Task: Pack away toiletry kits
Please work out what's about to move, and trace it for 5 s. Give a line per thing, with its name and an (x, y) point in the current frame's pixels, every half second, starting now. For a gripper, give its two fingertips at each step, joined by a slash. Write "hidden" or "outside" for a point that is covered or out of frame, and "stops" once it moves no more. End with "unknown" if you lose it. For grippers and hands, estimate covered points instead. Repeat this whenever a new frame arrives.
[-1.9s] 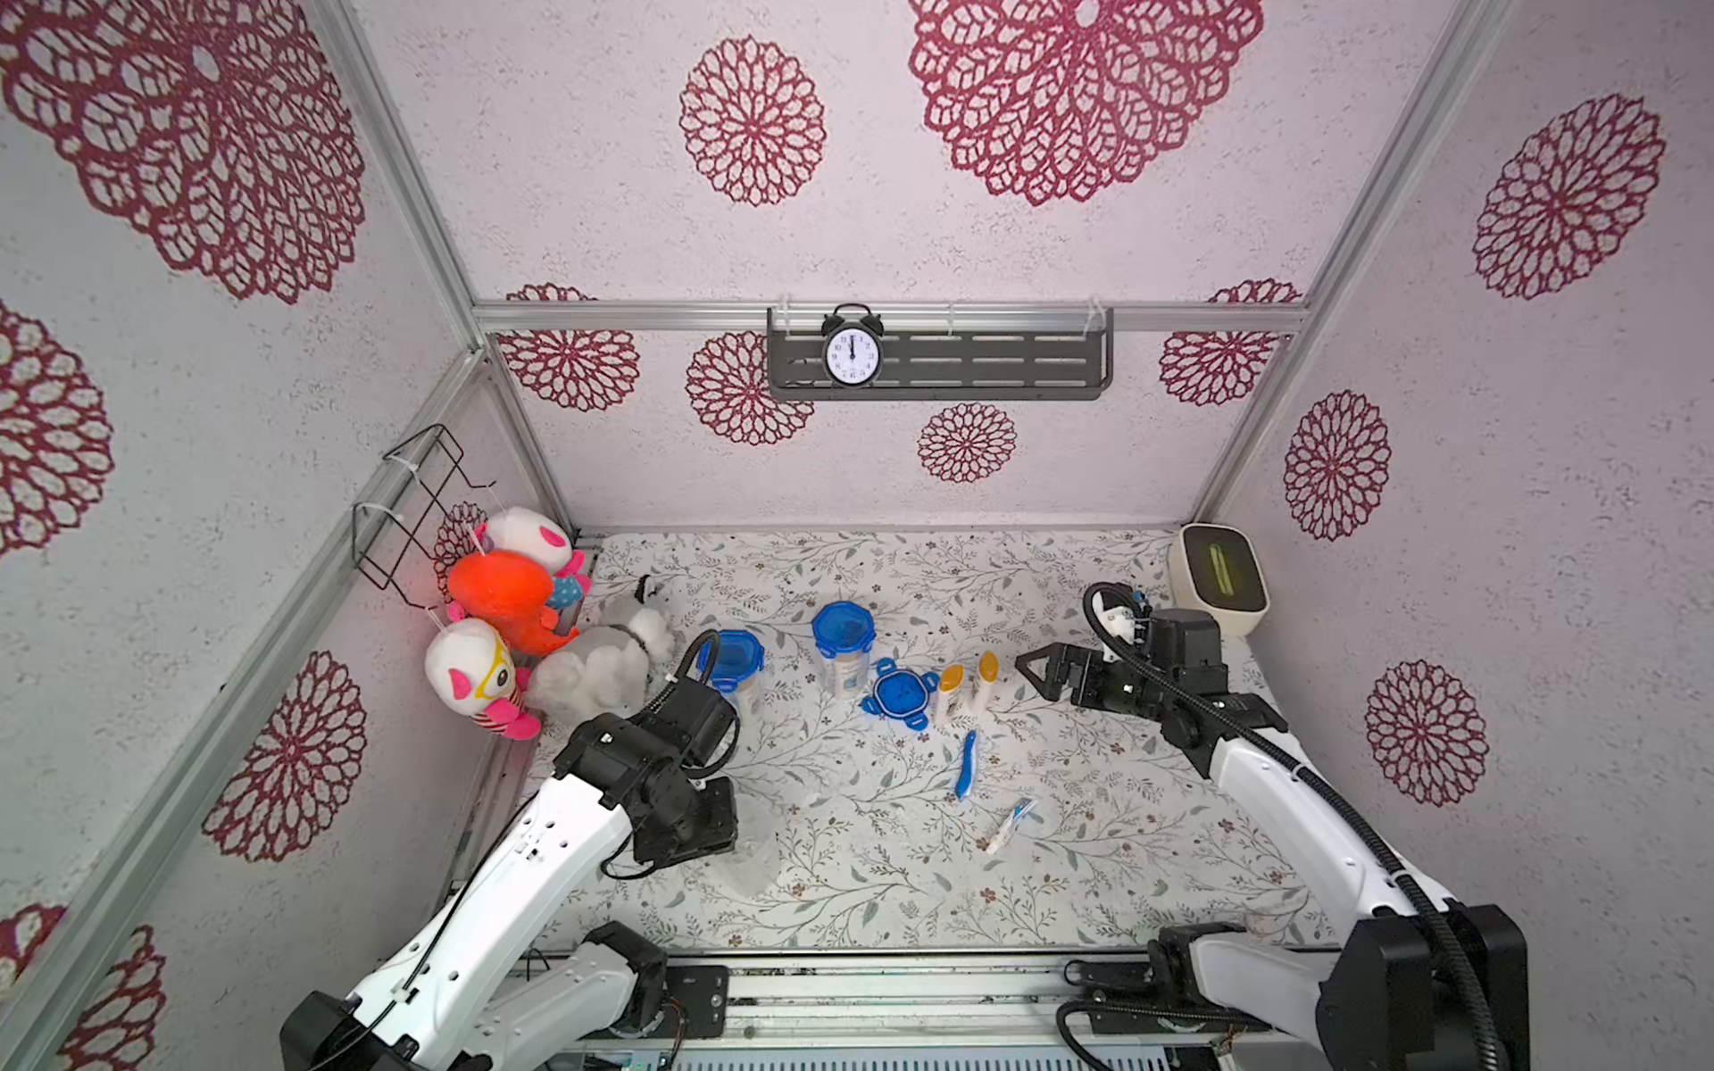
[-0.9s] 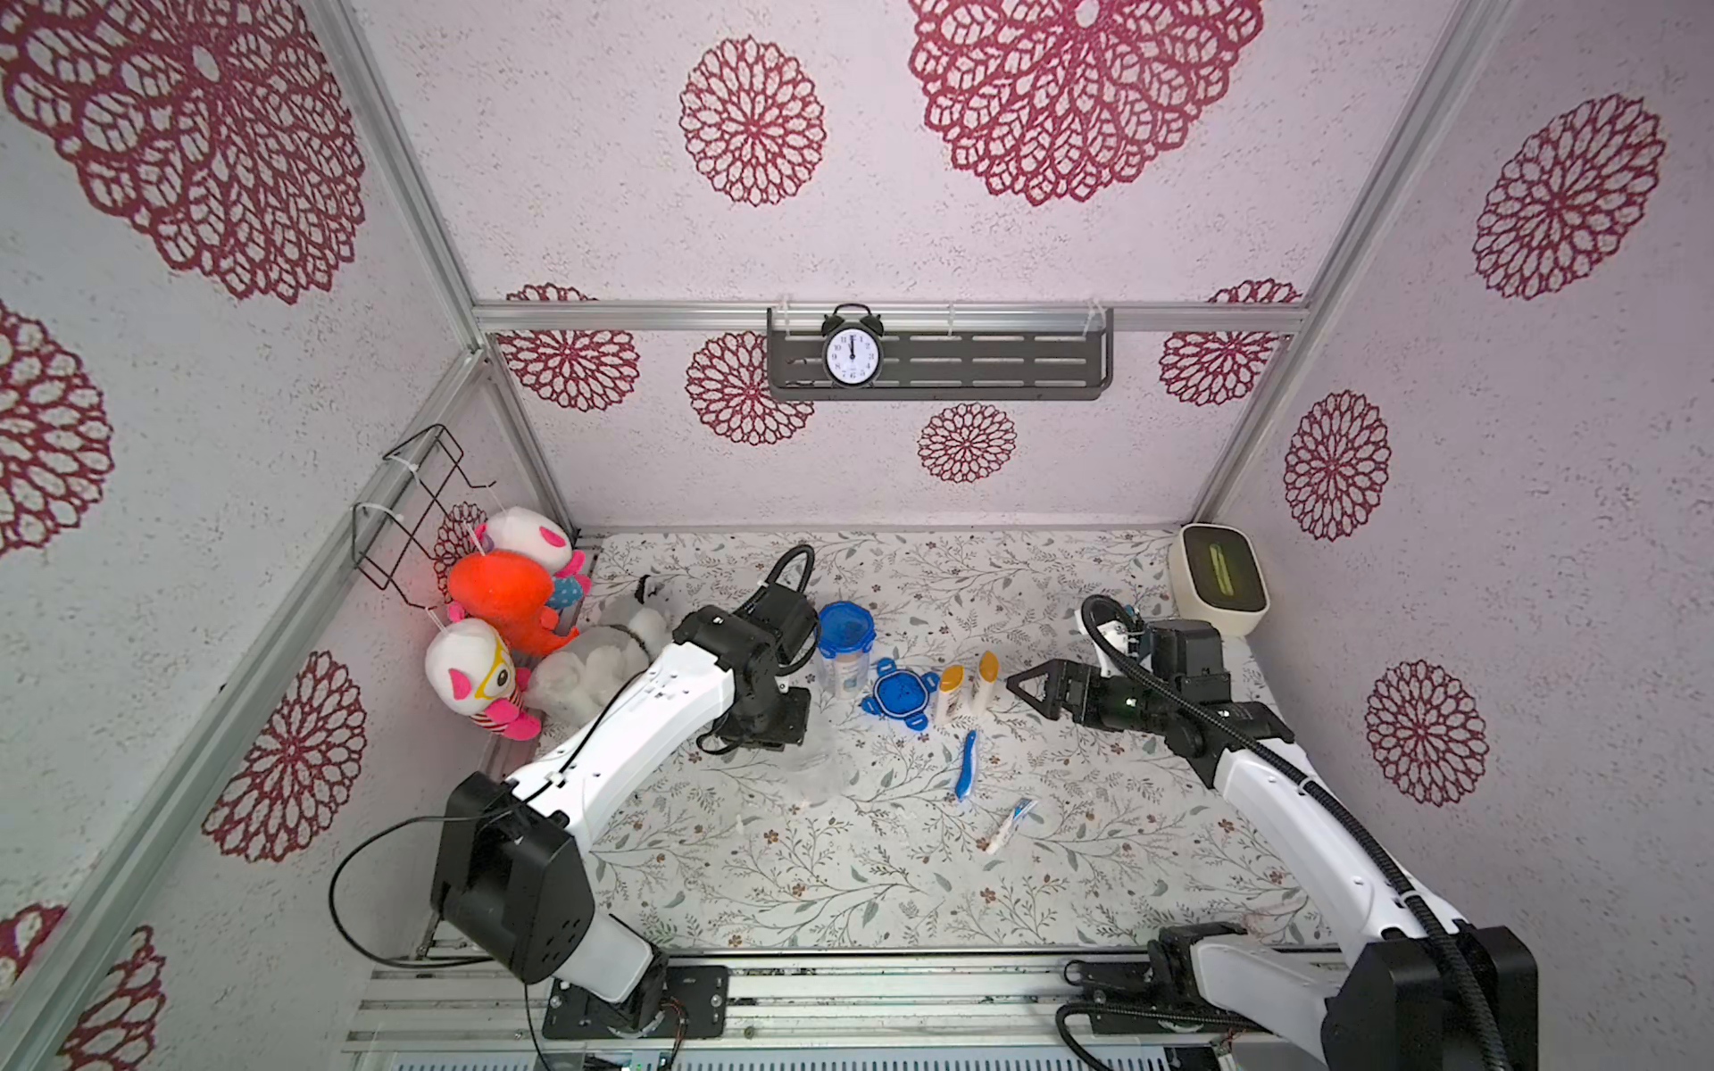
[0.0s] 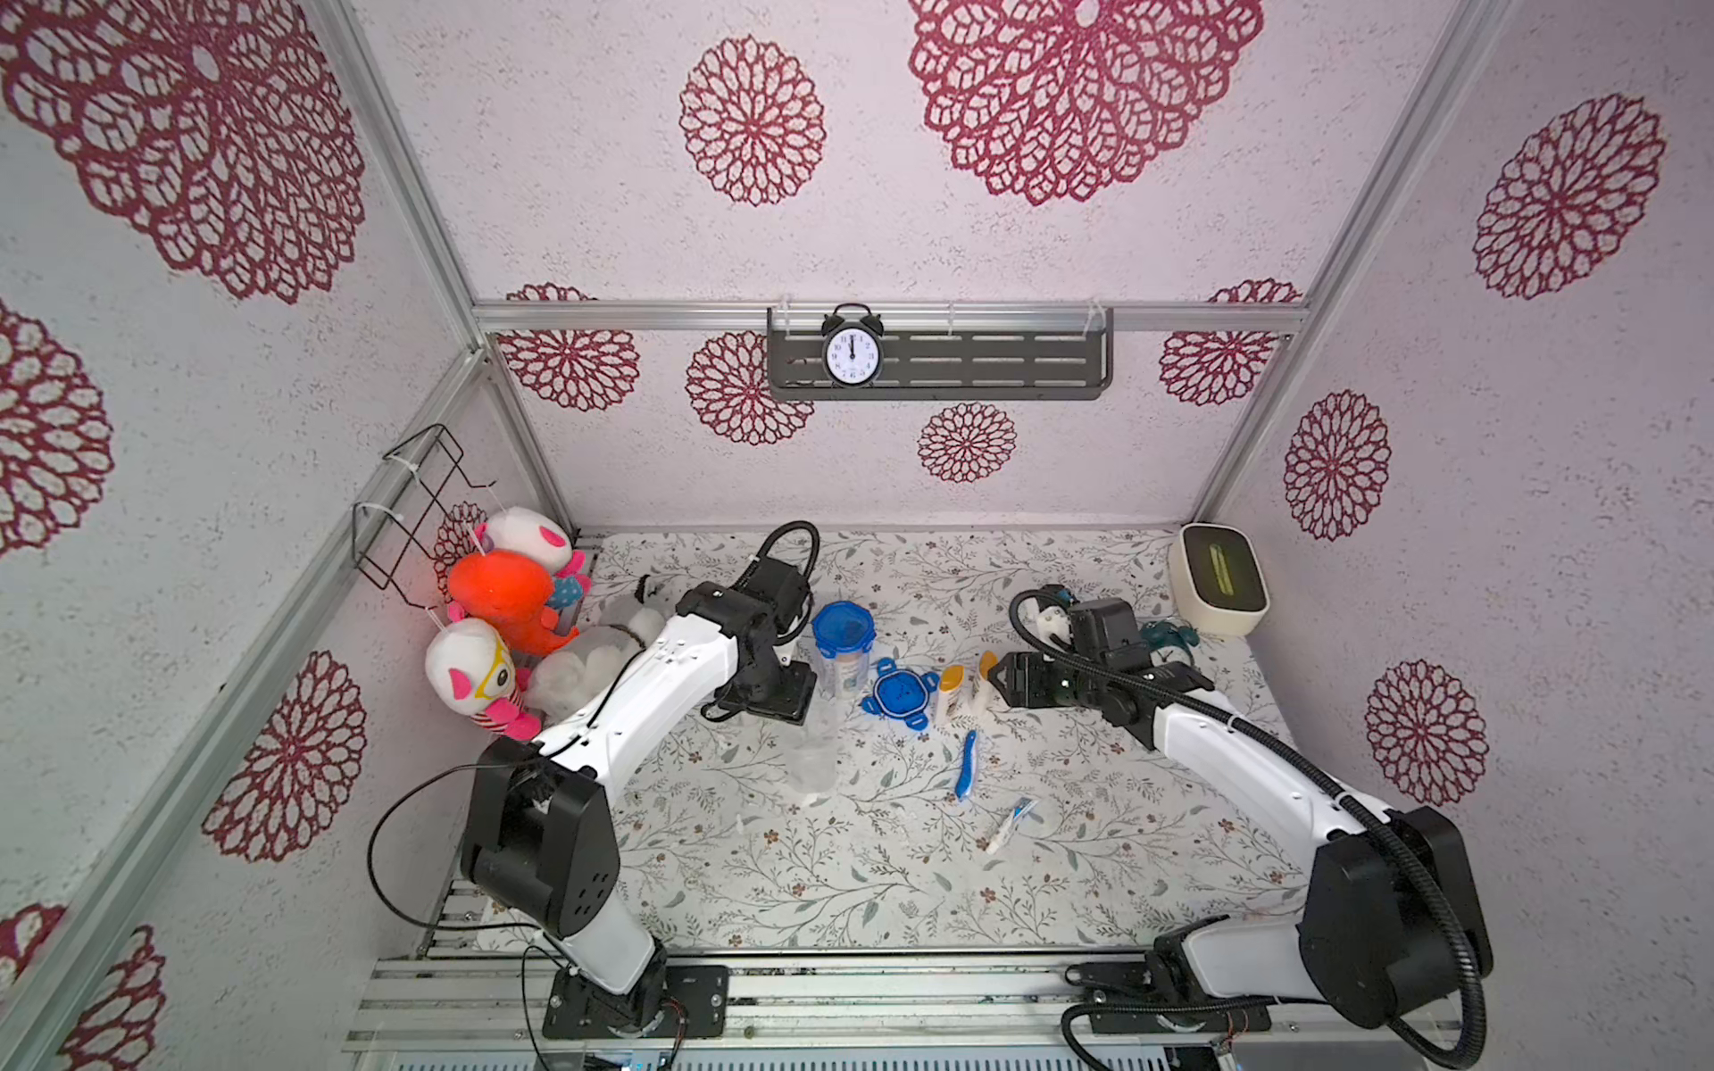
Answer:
white bottle with orange cap: (986, 680) (986, 680) (982, 672) (967, 640) (833, 696) hidden hidden (817, 747) stops
robot's left gripper: (756, 706)/(802, 716) (729, 692)/(783, 699) (730, 700)/(786, 704) (725, 710)/(779, 709) (714, 734)/(761, 726) (716, 736)/(761, 728) (720, 737)/(764, 728) (731, 735)/(775, 725) stops
robot's right gripper: (990, 676)/(1026, 675) (979, 665)/(1008, 668) (976, 666)/(992, 666) (968, 616)/(986, 612) (828, 670)/(841, 662) (792, 699)/(805, 689) (782, 727)/(807, 706) (853, 656)/(892, 636) (933, 675)/(986, 662) (932, 687)/(969, 670) (934, 686)/(962, 672)

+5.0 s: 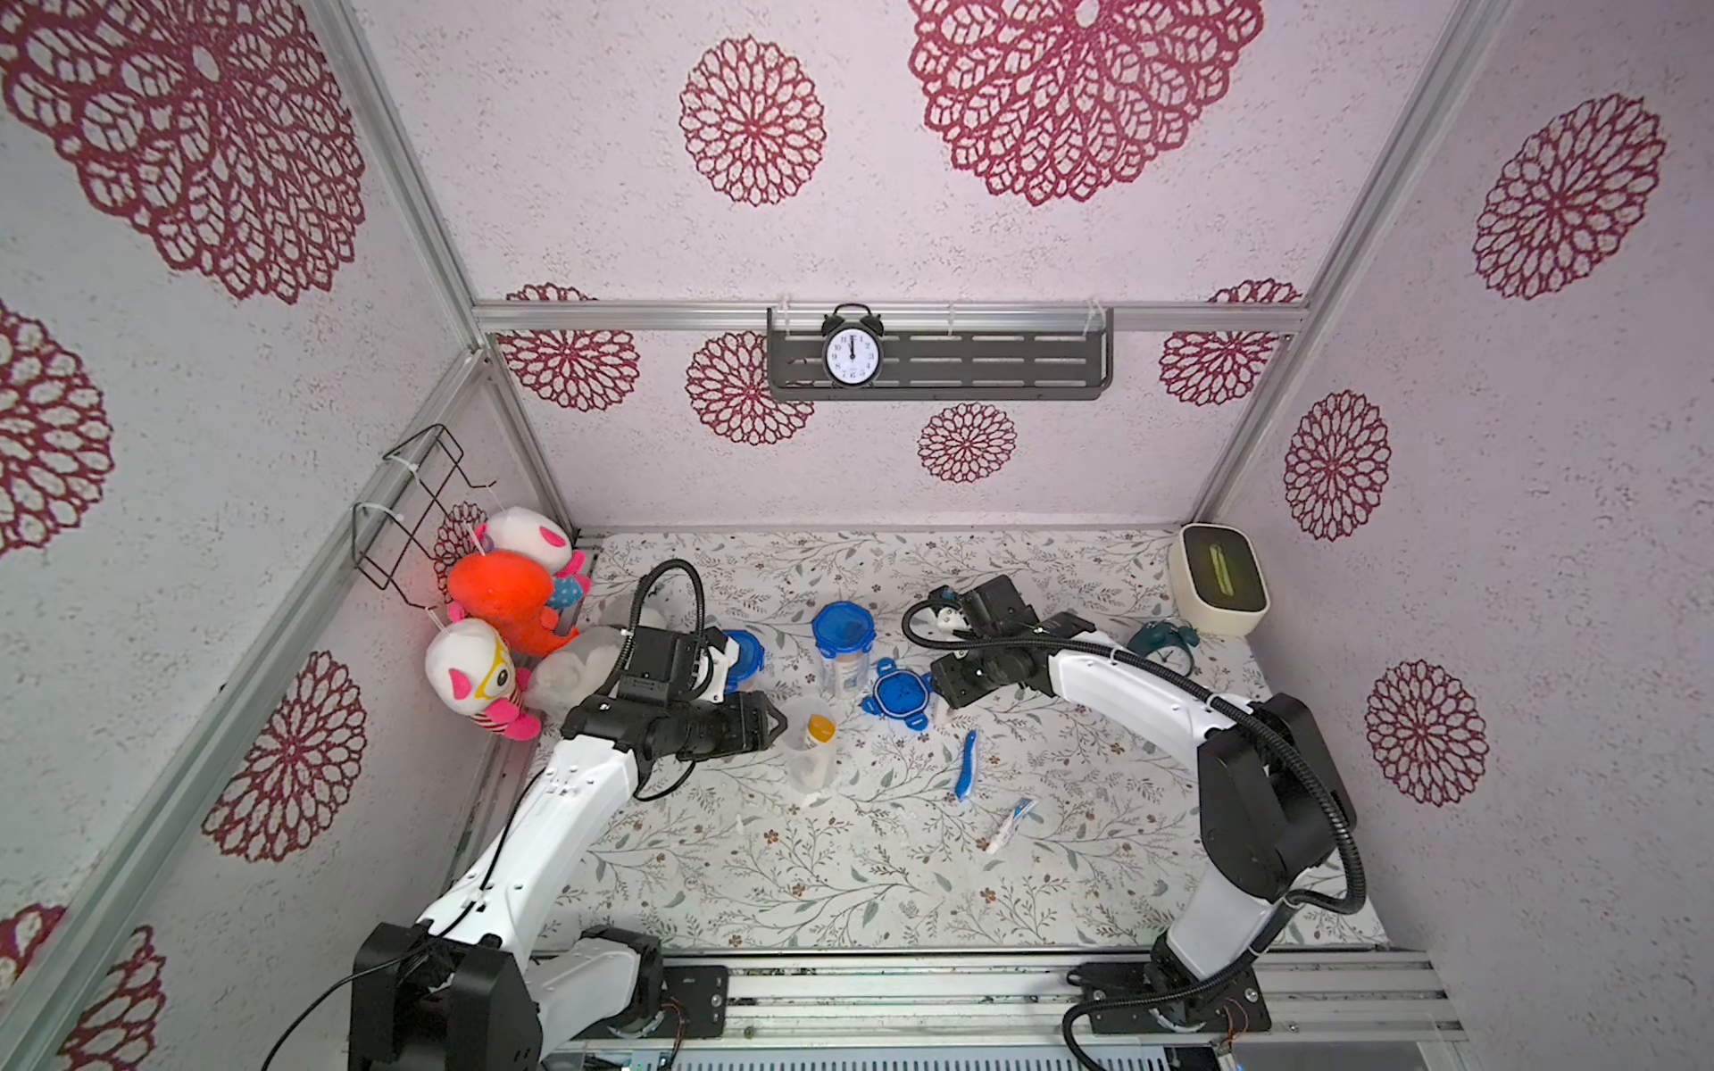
white bottle with orange cap: (948, 691) (919, 687) (862, 677) (823, 701) (814, 723) (797, 748) stops
robot's right gripper: (934, 686)/(962, 672) (937, 682)/(960, 671) (863, 660)/(880, 641) (819, 683)/(833, 665) (805, 710)/(821, 690) (851, 684)/(884, 661) (966, 729)/(996, 728) (966, 752)/(994, 756) (963, 744)/(985, 749) stops

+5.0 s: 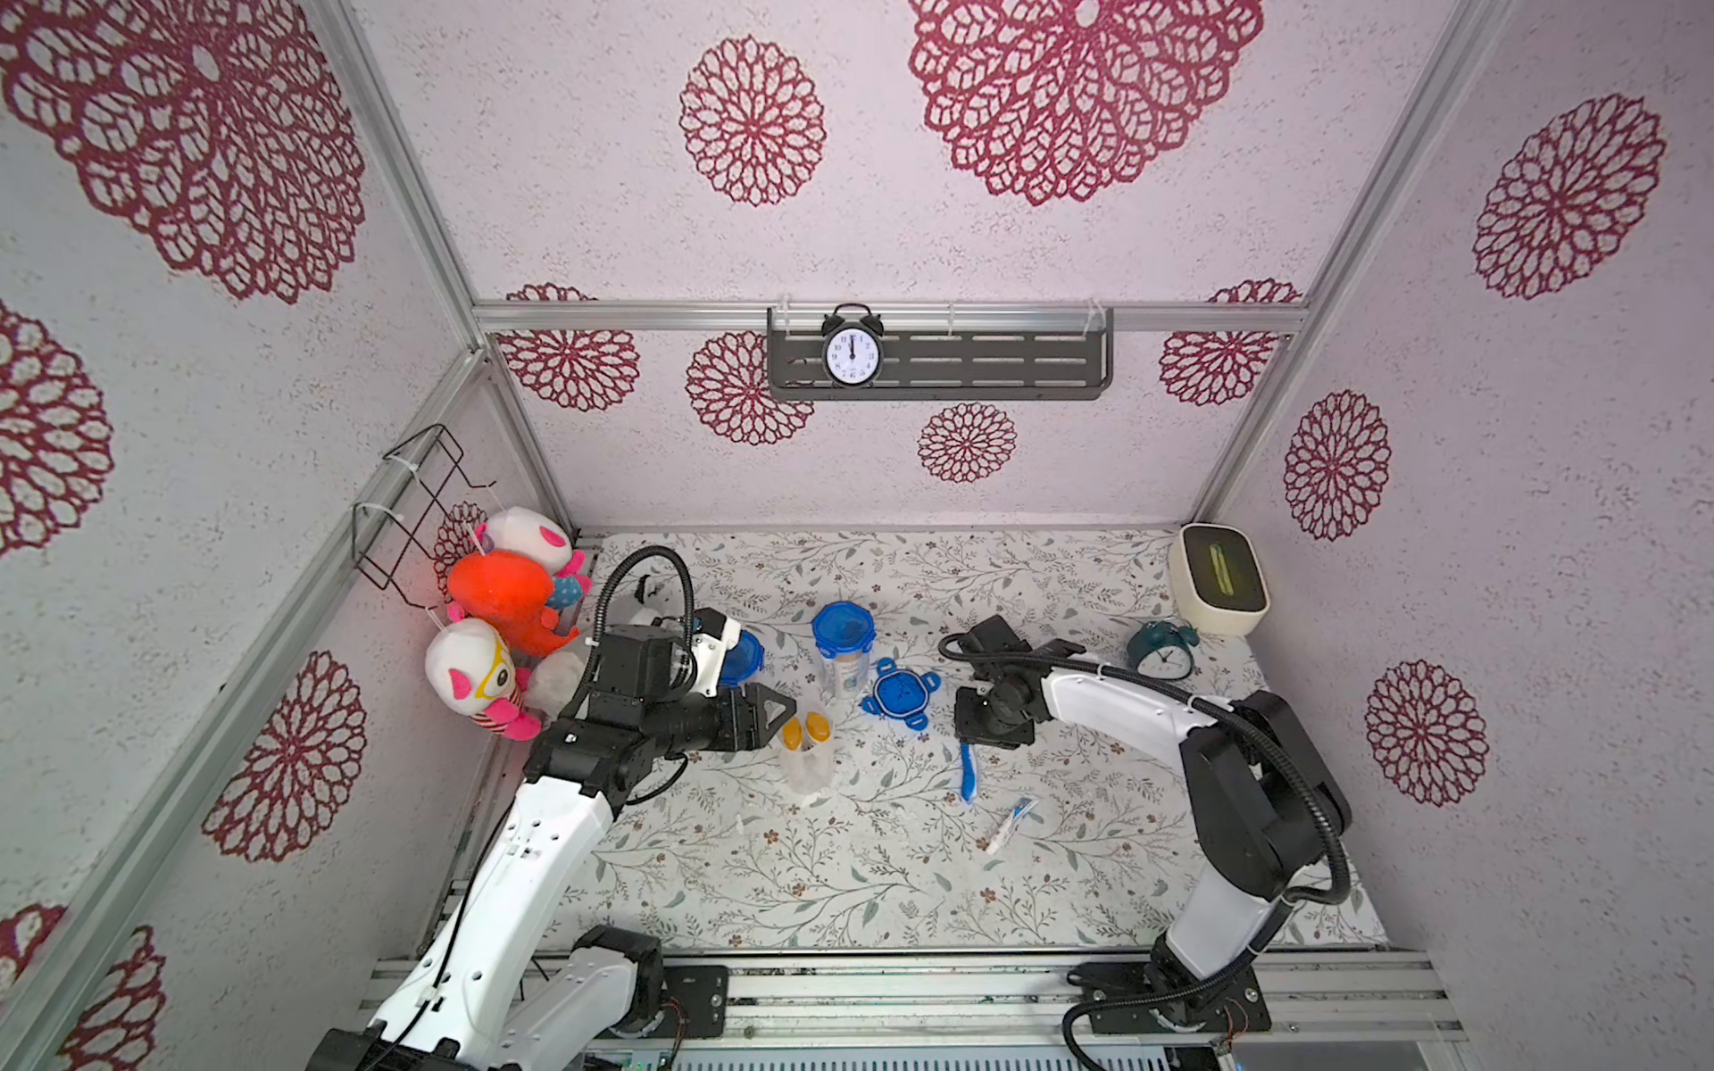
blue toothbrush: (967, 766) (967, 768) (967, 765) (928, 731) (830, 672) (802, 699) (807, 739) (811, 760) stops
robot's left gripper: (757, 707)/(794, 707) (758, 707)/(795, 706) (757, 706)/(793, 705) (746, 700)/(782, 697) (729, 695)/(763, 687) (720, 691)/(755, 682) (721, 691)/(755, 682) (749, 700)/(781, 694) (782, 713)/(810, 712) stops
robot's right gripper: (961, 733)/(984, 737) (957, 739)/(972, 740) (960, 749)/(974, 750) (926, 664)/(939, 663) (813, 646)/(824, 638) (783, 669)/(793, 661) (791, 700)/(813, 682) (999, 668)/(1029, 676) (1015, 803)/(1042, 821) (1009, 808)/(1033, 825) (1014, 800)/(1023, 807)

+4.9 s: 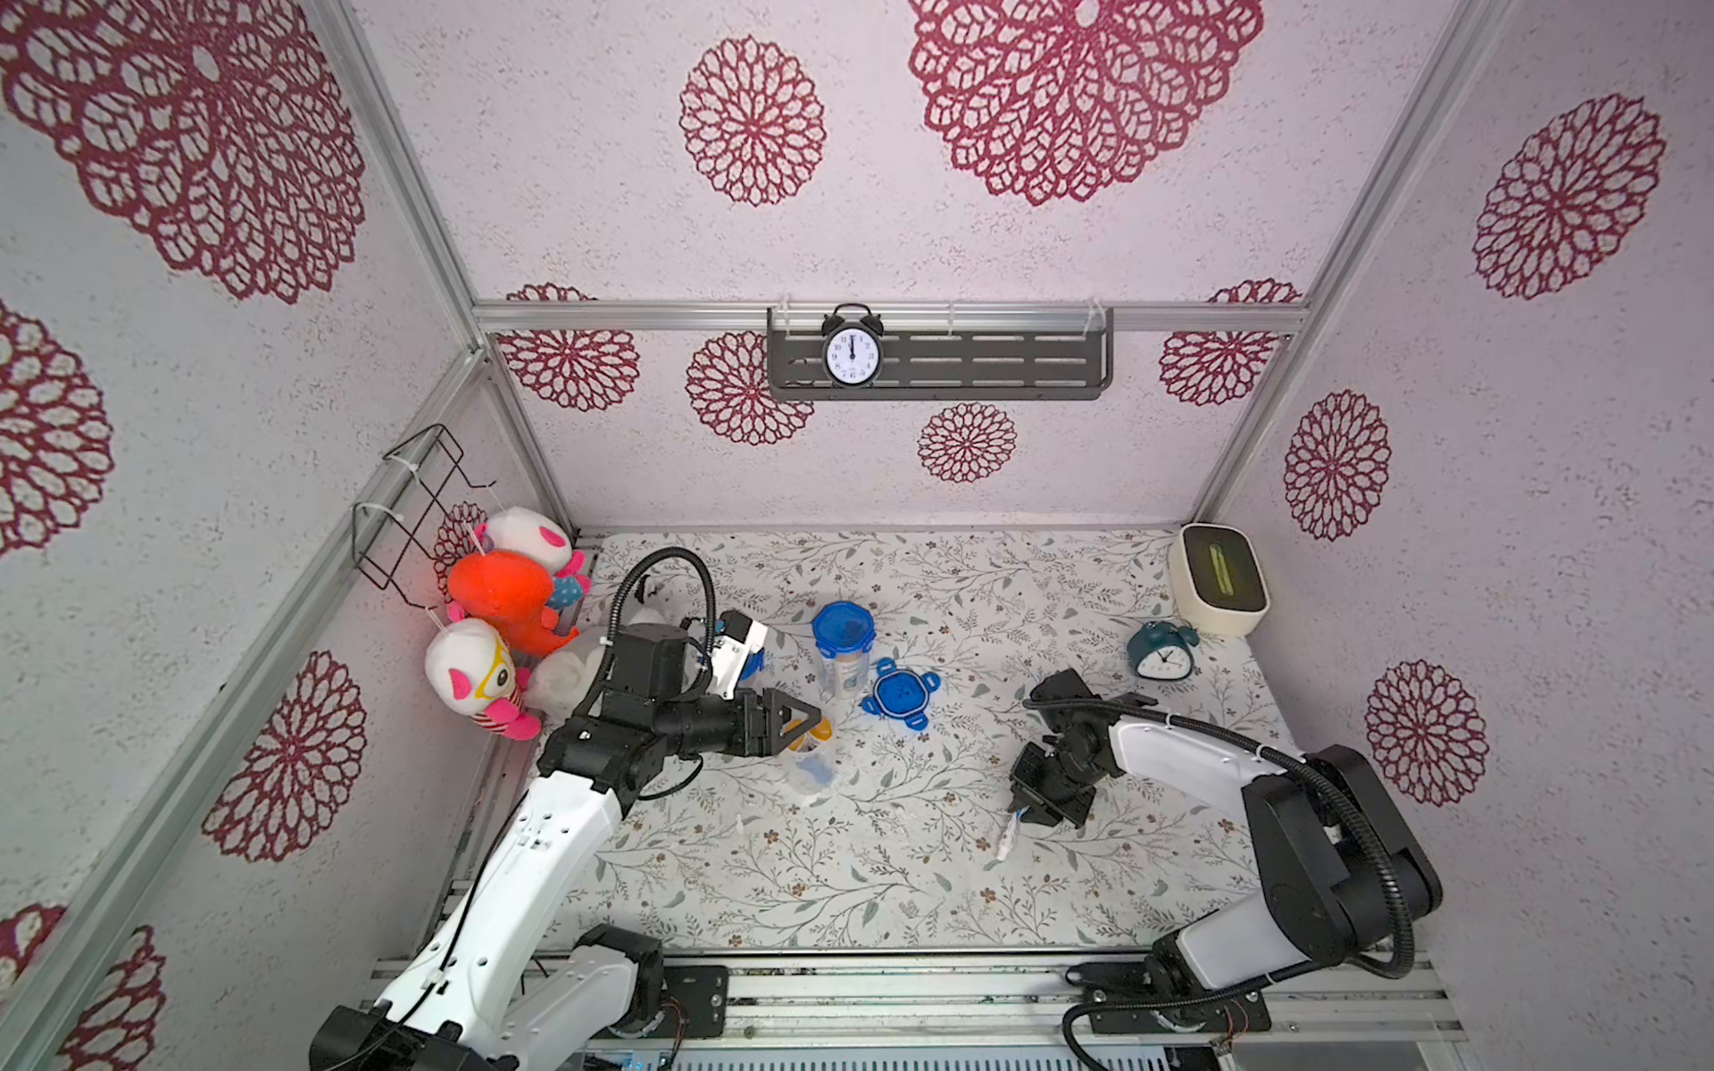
small toothpaste tube: (1010, 830) (900, 676) (855, 679) (827, 721) (804, 755) stops
blue lid with tabs: (900, 693) (900, 693) hidden hidden hidden (900, 693) (900, 693) (898, 693) (896, 693) (910, 683) (948, 657)
robot's left gripper: (791, 714)/(820, 716) (730, 688)/(762, 683) (722, 689)/(755, 682) (721, 689)/(753, 681) (737, 688)/(770, 684) (790, 683)/(827, 683) (812, 666)/(849, 665) (813, 666)/(851, 665) (816, 666)/(853, 665) (815, 663)/(852, 663) (804, 622)/(851, 635)
robot's right gripper: (1011, 810)/(1023, 819) (917, 639)/(923, 639) (809, 664)/(815, 660) (793, 700)/(801, 693) (853, 677)/(878, 664) (958, 683)/(976, 693) (938, 670)/(949, 677) (931, 672)/(940, 679) (924, 673)/(931, 678) (927, 673)/(930, 675) (960, 659)/(962, 660)

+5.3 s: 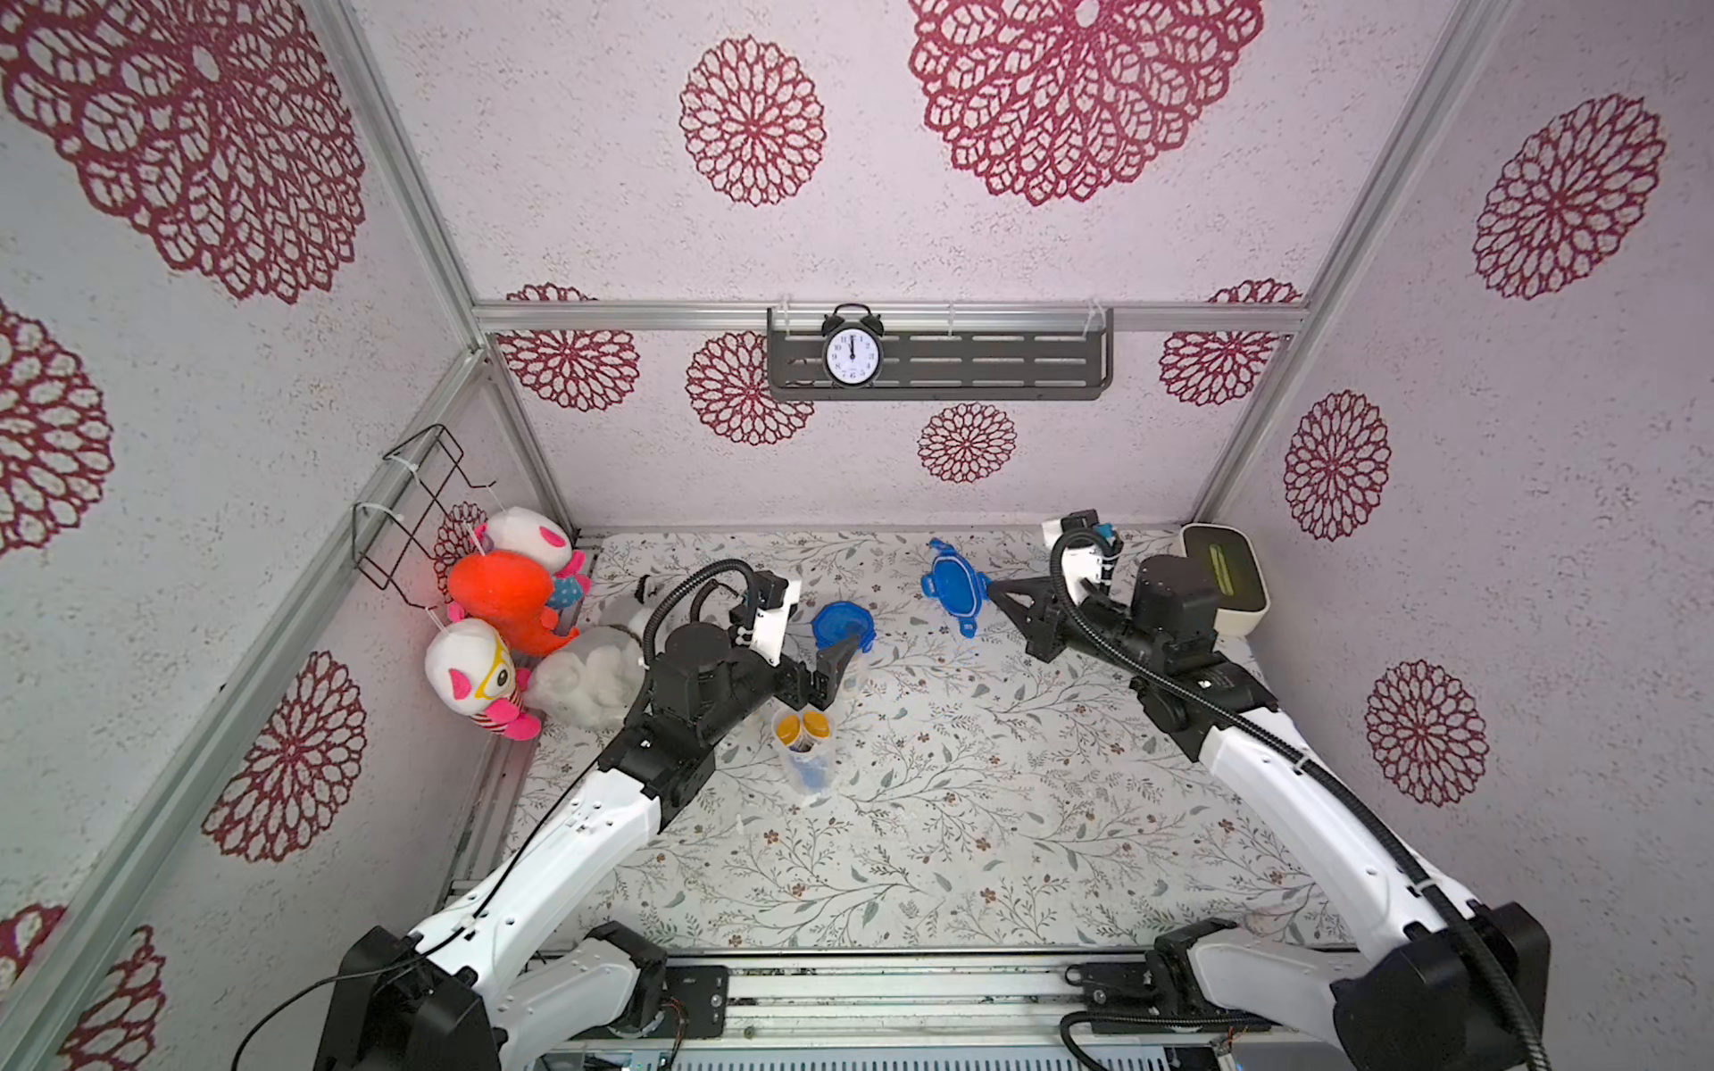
blue lid with tabs: (953, 586) (916, 581) (910, 605) (892, 581) (908, 585) (923, 590) (935, 593) (939, 605) (927, 624) (866, 669) (817, 714)
robot's left gripper: (796, 606)/(856, 640) (858, 573)/(896, 633) (884, 572)/(898, 613) (886, 575)/(888, 581) (903, 584)/(906, 591) (913, 601)/(914, 607) (924, 610)/(924, 616) (924, 594)/(924, 628) (743, 577)/(810, 614) (680, 642)/(760, 643) (696, 678)/(772, 677)
robot's right gripper: (986, 591)/(989, 590) (969, 581)/(969, 578) (964, 597)/(964, 593) (960, 581)/(976, 555) (982, 559)/(1008, 572) (974, 561)/(978, 590) (961, 574)/(961, 590) (956, 587)/(956, 592) (952, 617)/(952, 621) (885, 664)/(886, 668) (839, 711)/(841, 714)

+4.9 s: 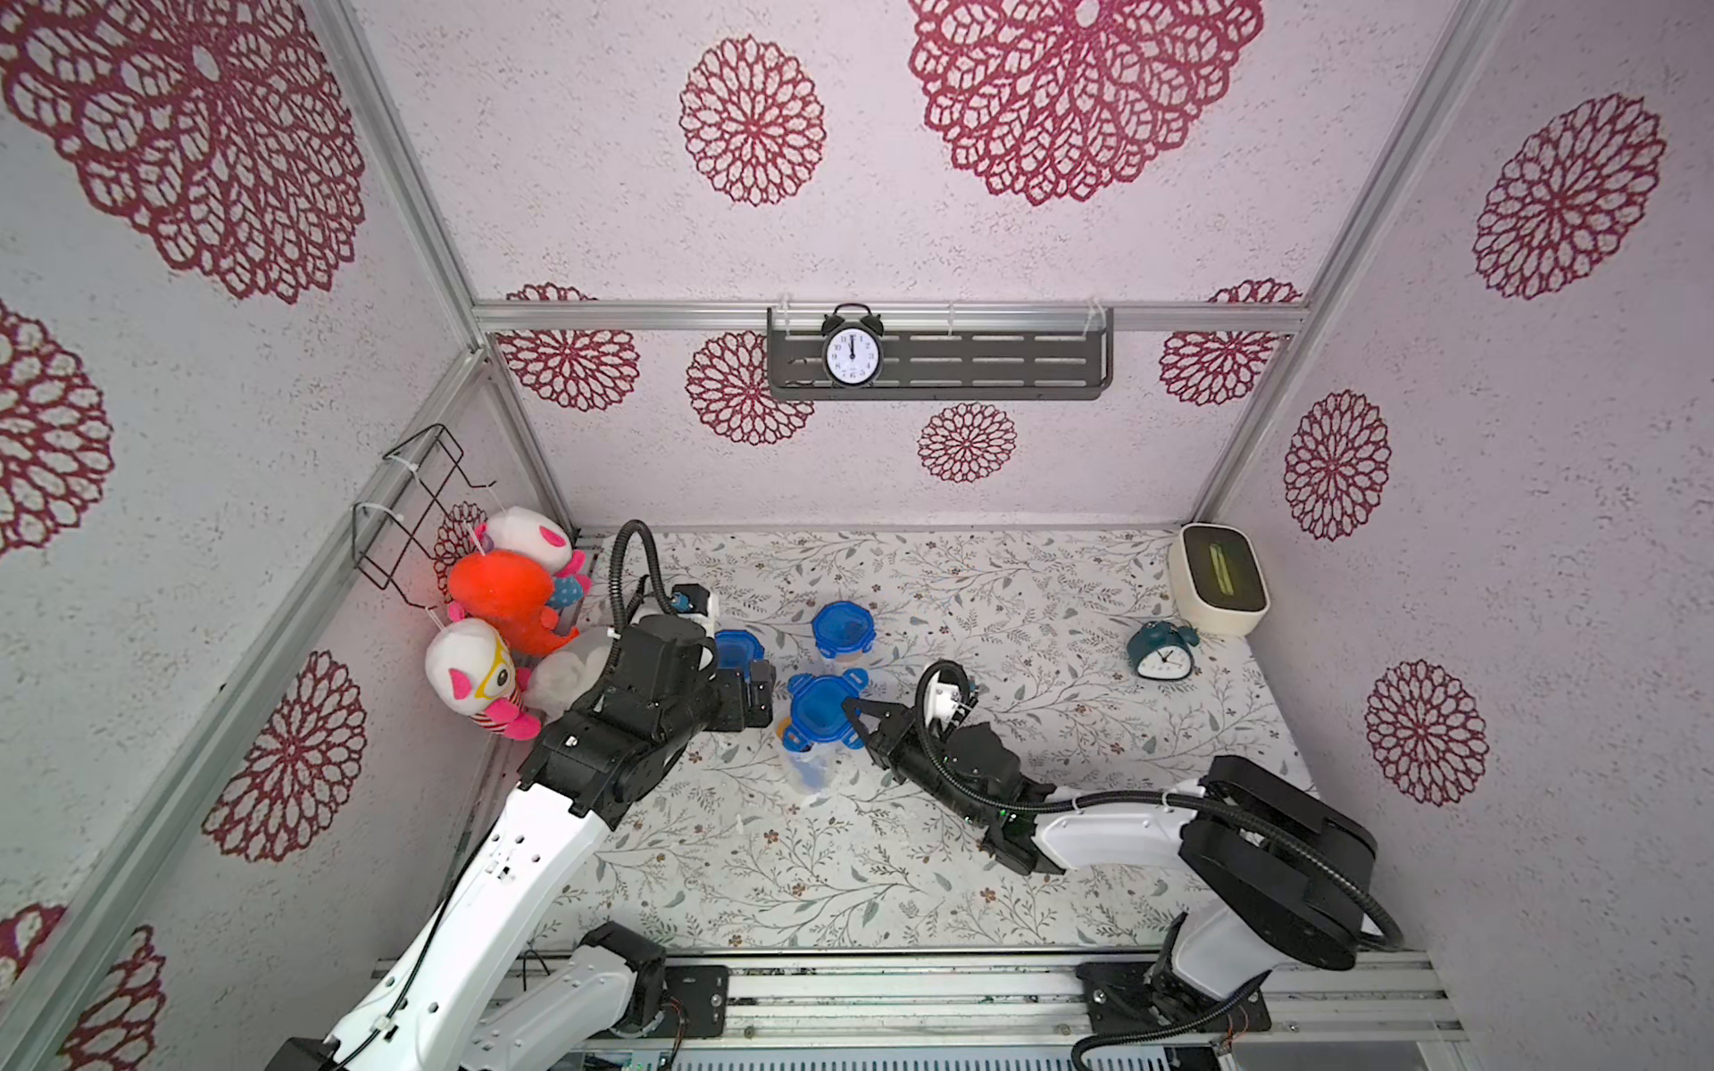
robot's left gripper: (696, 673)/(771, 672) (701, 711)/(774, 710) (711, 720)/(780, 711) (723, 707)/(788, 695) (733, 713)/(793, 703) (736, 725)/(777, 717) (742, 723)/(774, 717) (744, 721)/(776, 715) (745, 724)/(782, 717) (712, 711)/(764, 702) (716, 713)/(758, 706)
robot's right gripper: (845, 703)/(847, 706) (825, 718)/(826, 721) (828, 714)/(830, 717) (823, 712)/(825, 716) (822, 714)/(824, 718) (821, 715)/(824, 718) (819, 710)/(825, 719) (837, 708)/(846, 721) (865, 691)/(883, 705) (892, 680)/(919, 679) (887, 713)/(898, 705)

